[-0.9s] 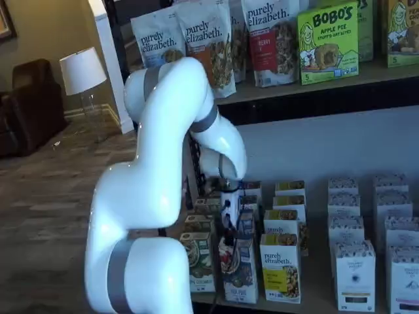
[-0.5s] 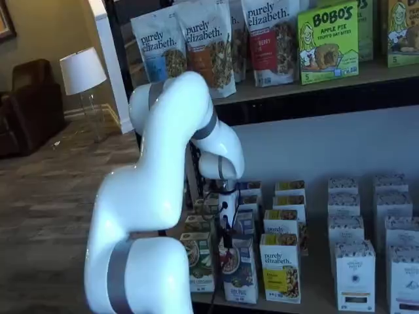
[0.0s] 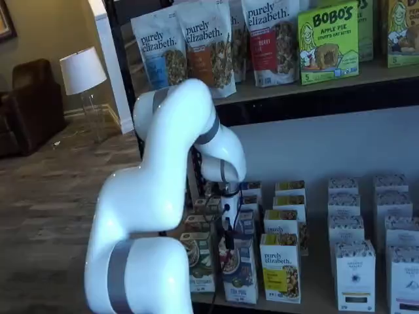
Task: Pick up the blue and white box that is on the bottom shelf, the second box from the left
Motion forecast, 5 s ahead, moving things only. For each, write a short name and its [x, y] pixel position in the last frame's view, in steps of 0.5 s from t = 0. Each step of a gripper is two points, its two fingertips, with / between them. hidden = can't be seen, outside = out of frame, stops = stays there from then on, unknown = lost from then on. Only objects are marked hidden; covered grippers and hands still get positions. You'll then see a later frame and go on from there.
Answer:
gripper: [230, 246]/[235, 229] [232, 248]/[237, 231] [232, 253]/[237, 236] [233, 261]/[237, 243] [232, 264]/[237, 247] [233, 263]/[237, 249] [234, 262]/[237, 248] [234, 261]/[237, 250] stops

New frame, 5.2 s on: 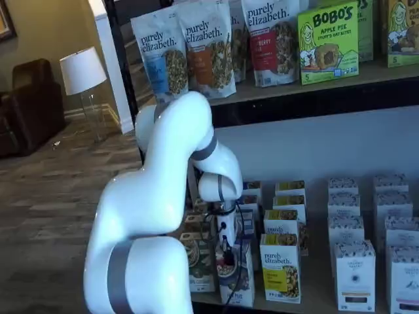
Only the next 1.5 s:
blue and white box: [235, 273] [231, 273] [225, 274] [221, 275]
gripper: [230, 260]/[233, 251] [227, 258]/[230, 249] [220, 258]/[223, 248] [214, 261]/[217, 251]

